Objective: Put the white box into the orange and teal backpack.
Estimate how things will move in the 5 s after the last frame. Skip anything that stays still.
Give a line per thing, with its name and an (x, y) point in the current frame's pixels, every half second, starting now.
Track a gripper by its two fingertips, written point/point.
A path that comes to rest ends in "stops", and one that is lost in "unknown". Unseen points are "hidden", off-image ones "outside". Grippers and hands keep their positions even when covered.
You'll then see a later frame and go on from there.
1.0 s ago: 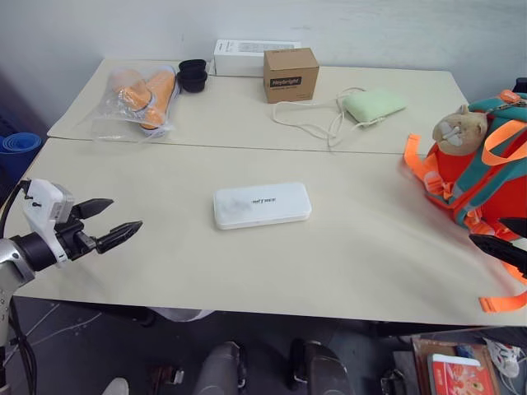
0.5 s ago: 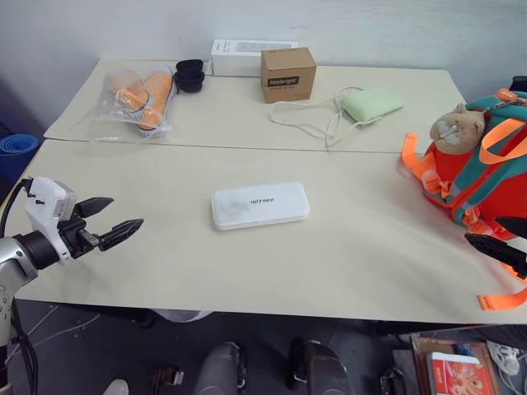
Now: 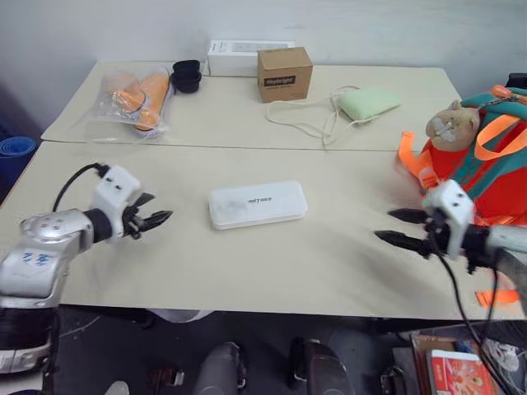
white flat plastic box: (259, 205) (259, 205) (267, 204) (268, 204) (269, 202) (271, 196) (278, 183) (292, 171) (290, 163) (270, 152) (263, 127)
orange and teal backpack: (487, 168) (480, 158) (480, 158) (480, 158) (480, 158) (480, 158) (480, 158) (480, 158) (477, 156) (471, 151) (447, 159)
beige plush zipper charm: (452, 128) (445, 123) (445, 123) (445, 123) (445, 123) (445, 123) (445, 123) (445, 123) (440, 120) (429, 115) (392, 135)
left gripper: (173, 212)/(155, 197) (207, 204)/(203, 202) (219, 200)/(214, 197) (217, 211)/(211, 211) (235, 202)/(227, 205) (255, 196)/(248, 200) (259, 182)/(250, 187) (265, 172)/(254, 178) (263, 167)/(252, 174) (247, 158)/(237, 166) (239, 136)/(228, 146)
right gripper: (374, 233)/(387, 212) (313, 193)/(317, 190) (315, 204)/(318, 201) (316, 206)/(319, 203) (316, 207)/(320, 204) (318, 209)/(321, 205) (361, 223)/(372, 214) (435, 214)/(465, 203) (438, 170)/(472, 168) (414, 151)/(429, 156) (399, 164)/(407, 169)

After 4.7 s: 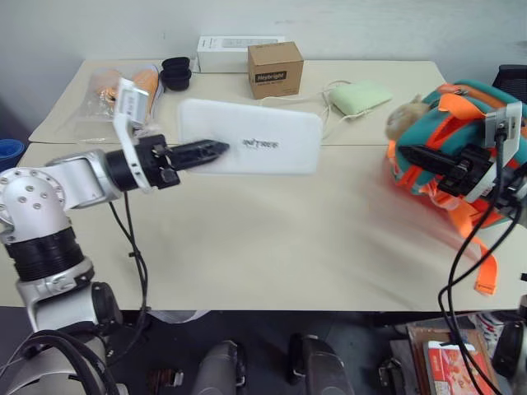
white flat plastic box: (249, 137) (271, 120) (293, 102) hidden hidden hidden hidden hidden hidden hidden hidden
orange and teal backpack: (463, 151) (437, 164) (410, 178) (403, 181) (400, 180) (396, 177) (395, 178) (394, 180) (393, 180) (391, 176) (390, 174)
beige plush zipper charm: (408, 120) (381, 146) (355, 171) (346, 178) (342, 178) (338, 175) (337, 172) (337, 168) (324, 175) (295, 192) (273, 206)
left gripper: (230, 146)/(220, 155) (245, 130)/(234, 140) (260, 114)/(248, 126) (286, 121)/(275, 127) (329, 154)/(322, 150) (353, 172)/(346, 158) (350, 176)/(340, 152) (346, 181)/(334, 146) (327, 185)/(318, 157) (294, 199)/(291, 180) (268, 211)/(270, 197)
right gripper: (399, 148)/(408, 155) (399, 175)/(407, 179) (399, 201)/(407, 203) (394, 205)/(402, 206) (381, 198)/(389, 201) (370, 194)/(379, 197) (364, 196)/(374, 200) (359, 199)/(369, 202) (365, 200)/(374, 203) (375, 198)/(383, 201) (378, 198)/(386, 202)

